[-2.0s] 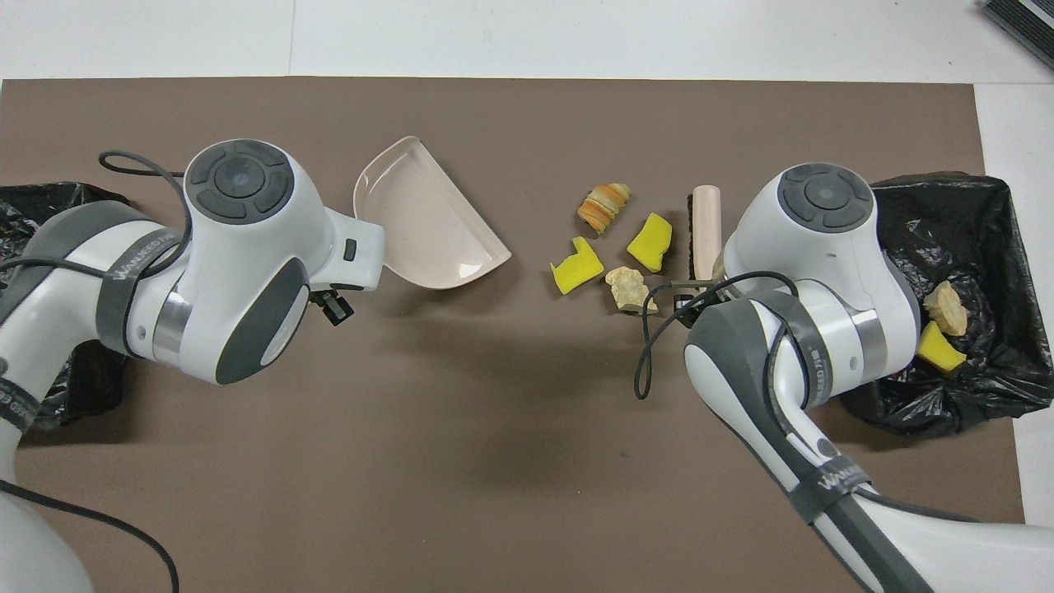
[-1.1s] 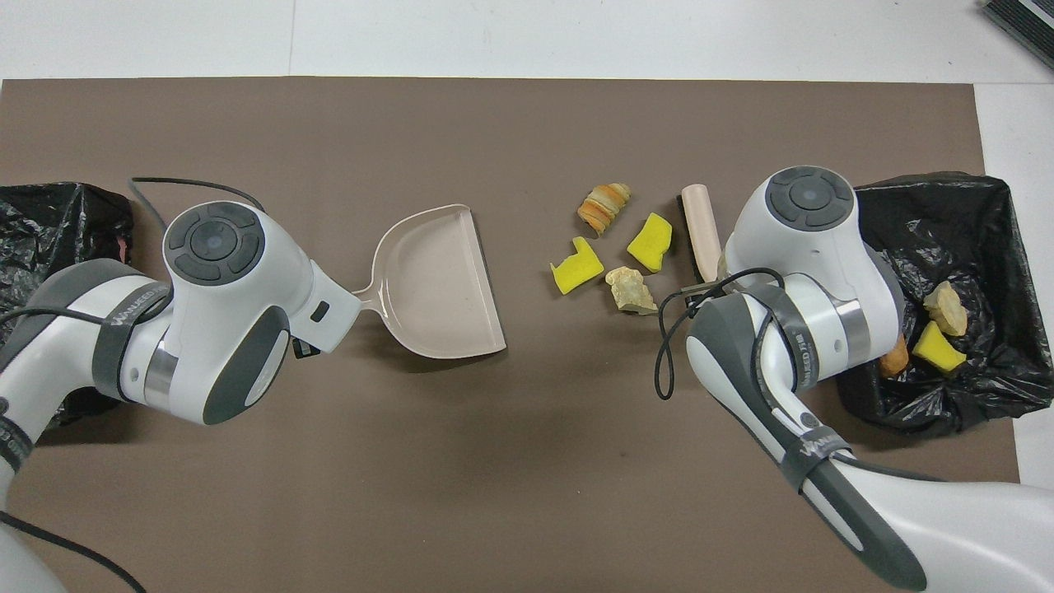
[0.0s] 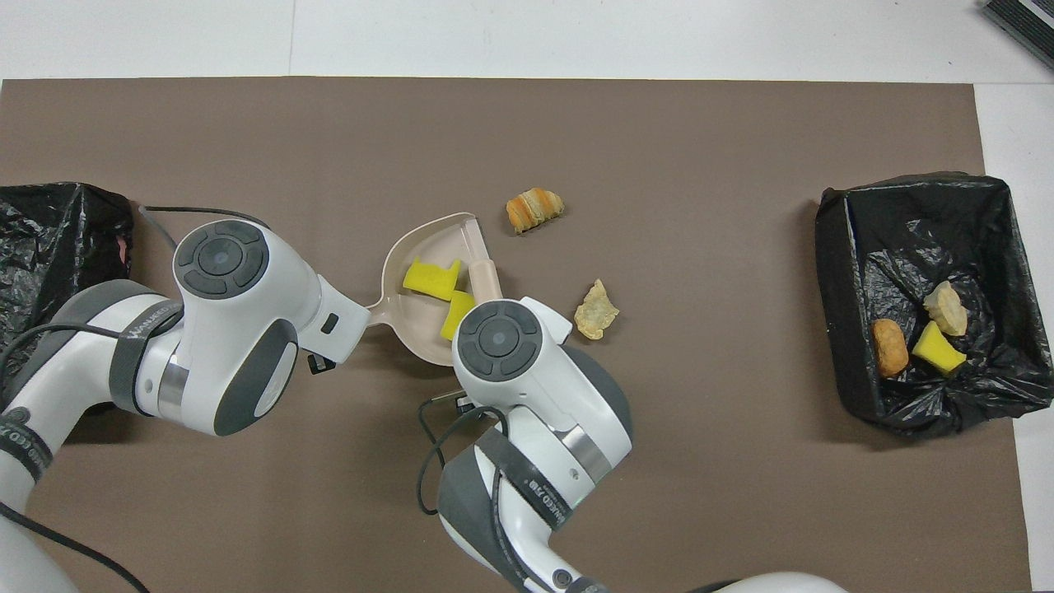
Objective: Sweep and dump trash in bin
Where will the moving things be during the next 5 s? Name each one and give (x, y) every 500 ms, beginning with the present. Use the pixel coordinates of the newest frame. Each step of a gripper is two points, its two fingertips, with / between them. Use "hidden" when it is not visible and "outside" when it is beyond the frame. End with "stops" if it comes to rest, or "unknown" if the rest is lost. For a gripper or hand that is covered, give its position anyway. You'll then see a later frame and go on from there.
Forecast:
beige dustpan: (441, 293) (441, 293) (441, 293) (441, 293) (440, 292) (441, 290) (435, 278) (432, 277) (431, 275) (408, 261) (287, 225)
beige hand brush: (501, 356) (600, 349) (556, 367) (511, 385) (523, 353) (608, 254) (579, 233) (500, 291) (505, 296) (546, 308) (525, 427)
striped croissant piece: (534, 209) (534, 209) (534, 209) (534, 209) (534, 209) (534, 209) (531, 209) (459, 234) (442, 241) (425, 227) (305, 188)
notched yellow sponge piece: (432, 280) (432, 280) (429, 273) (427, 265) (427, 261) (428, 259) (416, 250) (407, 258) (405, 257) (383, 245) (258, 209)
yellow sponge wedge: (458, 318) (461, 324) (443, 320) (424, 315) (422, 312) (423, 310) (420, 299) (419, 303) (421, 298) (400, 286) (279, 254)
pale bread chunk: (596, 310) hidden hidden (459, 336) (455, 333) (458, 331) (458, 314) (454, 316) (456, 311) (439, 297) (324, 258)
robot's left gripper: (327, 338)/(322, 317) (327, 338)/(321, 318) (327, 338)/(321, 318) (326, 338)/(321, 318) (326, 337)/(320, 317) (328, 339)/(322, 319) (333, 342)/(322, 324) (332, 342)/(322, 324) (332, 341)/(322, 323) (323, 326)/(312, 308) (197, 306)/(184, 287)
robot's right gripper: (520, 399)/(503, 402) (614, 403)/(595, 404) (656, 406)/(639, 405) (528, 430)/(511, 431) (531, 404)/(514, 405) (631, 295)/(615, 300) (611, 262)/(596, 268) (545, 332)/(530, 340) (549, 344)/(532, 350) (595, 385)/(576, 391) (546, 507)/(526, 510)

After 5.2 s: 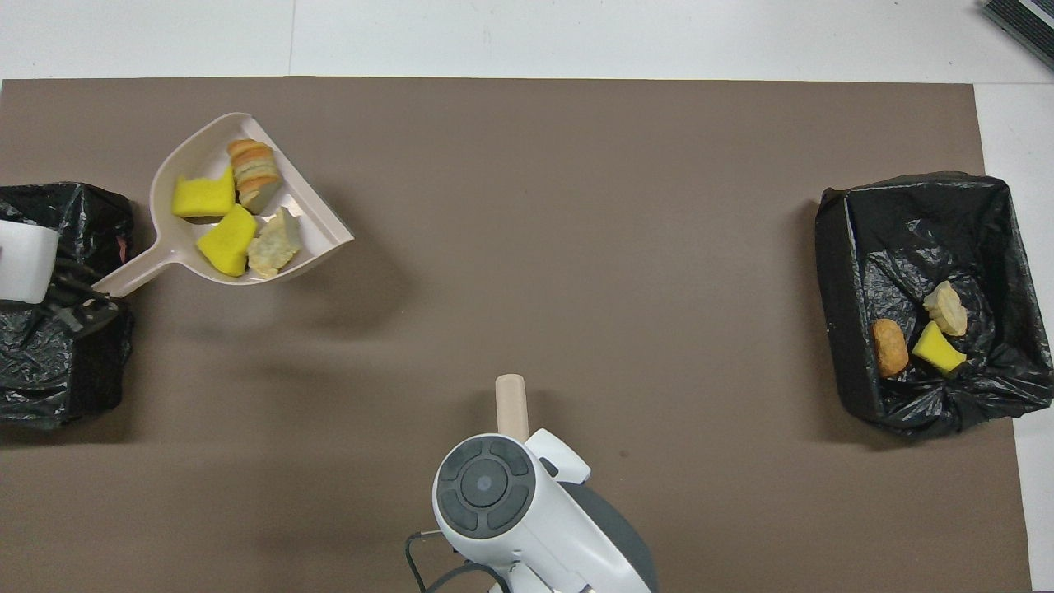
beige dustpan: (235, 209) (72, 233) (0, 255) hidden hidden hidden hidden hidden (102, 188) (295, 178) (434, 200)
beige hand brush: (516, 478) (496, 491) (488, 492) stops
striped croissant piece: (254, 171) hidden hidden hidden (10, 301) (30, 361) (40, 362) (40, 362) (40, 362) (40, 362) hidden
notched yellow sponge piece: (204, 194) hidden hidden hidden hidden hidden hidden (0, 354) (0, 354) (0, 354) hidden
yellow sponge wedge: (227, 241) hidden hidden hidden hidden (1, 267) (1, 294) (0, 334) (0, 334) (0, 334) hidden
pale bread chunk: (275, 242) (97, 265) (0, 287) hidden hidden (19, 306) (20, 306) (20, 306) (20, 306) (20, 306) hidden
robot's left gripper: (111, 304)/(96, 285) outside outside outside outside outside outside outside outside (216, 296)/(194, 281) (447, 319)/(424, 314)
robot's right gripper: (533, 540)/(513, 541) (505, 556)/(486, 556) (497, 547)/(479, 547) (503, 540)/(468, 539) (544, 443)/(479, 427) (715, 377)/(638, 350) (893, 324)/(801, 298) (966, 296)/(867, 280) (970, 292)/(872, 276) (982, 295)/(883, 278) (994, 274)/(892, 258)

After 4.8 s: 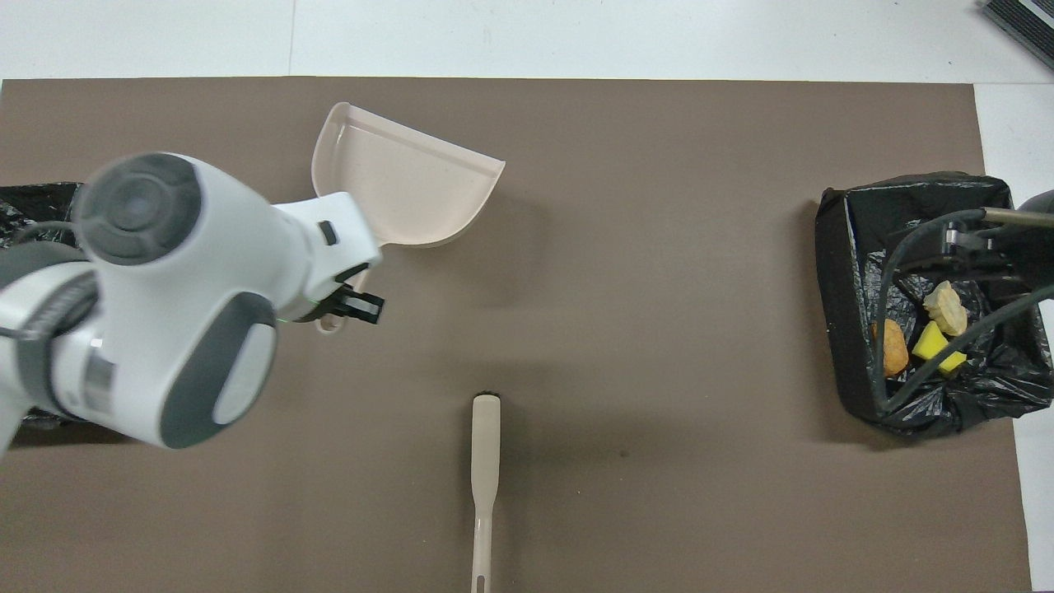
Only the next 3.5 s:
beige dustpan: (397, 181) (480, 223) (484, 248) stops
robot's left gripper: (358, 305)/(335, 297) (485, 321)/(463, 320) (483, 343)/(462, 342) (500, 338)/(440, 341) (411, 275)/(347, 284) (247, 303)/(171, 300) (138, 304)/(41, 300) (108, 295)/(8, 294)

